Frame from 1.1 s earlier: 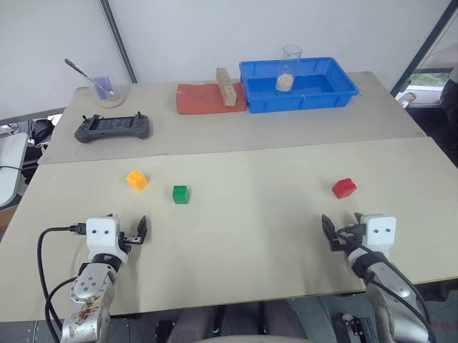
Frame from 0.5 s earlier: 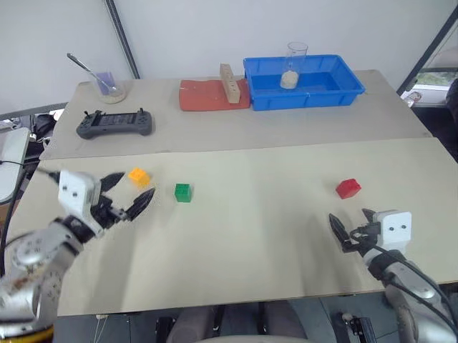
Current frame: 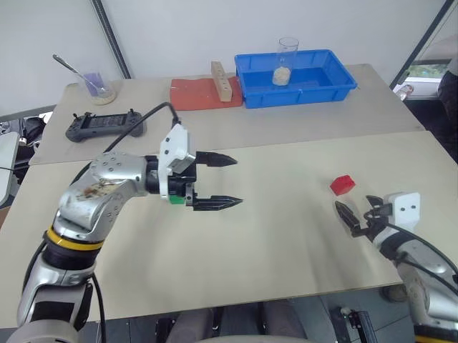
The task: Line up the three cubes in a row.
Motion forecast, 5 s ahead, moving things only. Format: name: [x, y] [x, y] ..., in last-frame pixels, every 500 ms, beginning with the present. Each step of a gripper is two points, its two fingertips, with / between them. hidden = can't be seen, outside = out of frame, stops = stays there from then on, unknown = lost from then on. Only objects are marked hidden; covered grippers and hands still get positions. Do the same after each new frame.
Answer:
red cube: [343, 185] [345, 186] [336, 186] [299, 192] [290, 209] [291, 206] [291, 206] [298, 207] stops
green cube: [177, 194] [177, 194] [177, 195] [174, 195] [176, 194] [175, 194] [175, 194] [185, 190] [182, 191] [185, 183] [227, 195]
yellow cube: hidden hidden hidden hidden [131, 179] [130, 180] [129, 180] [141, 175] [138, 176] stops
left gripper: [238, 162]/[243, 200] [251, 159]/[255, 198] [240, 162]/[245, 200] [225, 174]/[228, 213] [211, 197]/[216, 237] [209, 201]/[216, 240] [190, 195]/[209, 223] [161, 190]/[191, 199] [172, 188]/[199, 194] [178, 182]/[192, 188] [223, 192]/[231, 202]
right gripper: [335, 201]/[366, 196] [326, 186]/[352, 180] [322, 186]/[340, 181] [289, 200]/[298, 184] [283, 221]/[286, 201] [288, 219]/[287, 196] [288, 219]/[284, 188] [252, 216]/[253, 178] [249, 211]/[251, 172] [249, 199]/[255, 161] [270, 217]/[277, 180]

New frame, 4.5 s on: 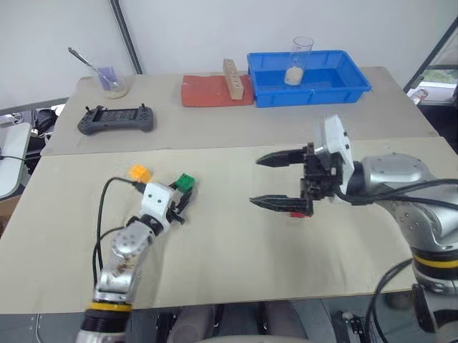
green cube: [185, 183] [227, 195] [268, 208] [266, 206] [263, 205] [269, 207] [265, 206] stops
yellow cube: [140, 175] [137, 176] [135, 177] [132, 178] [127, 181] [137, 177] [130, 179] [156, 184] [214, 196] [231, 205] [237, 206]
left gripper: [178, 182]/[192, 188] [223, 192]/[231, 202] [268, 202]/[270, 216] [239, 185]/[249, 204] [203, 165]/[222, 190] [112, 173]/[143, 184] [122, 172]/[148, 183] [151, 180]/[169, 188] [215, 188]/[224, 206] [232, 198]/[239, 214] [235, 196]/[242, 216]
right gripper: [249, 199]/[255, 161] [270, 217]/[277, 180] [292, 234]/[298, 198] [279, 222]/[284, 186] [263, 207]/[267, 171] [226, 190]/[232, 154] [218, 178]/[227, 141] [234, 187]/[243, 150] [262, 220]/[267, 183] [266, 225]/[272, 189] [269, 221]/[276, 186]

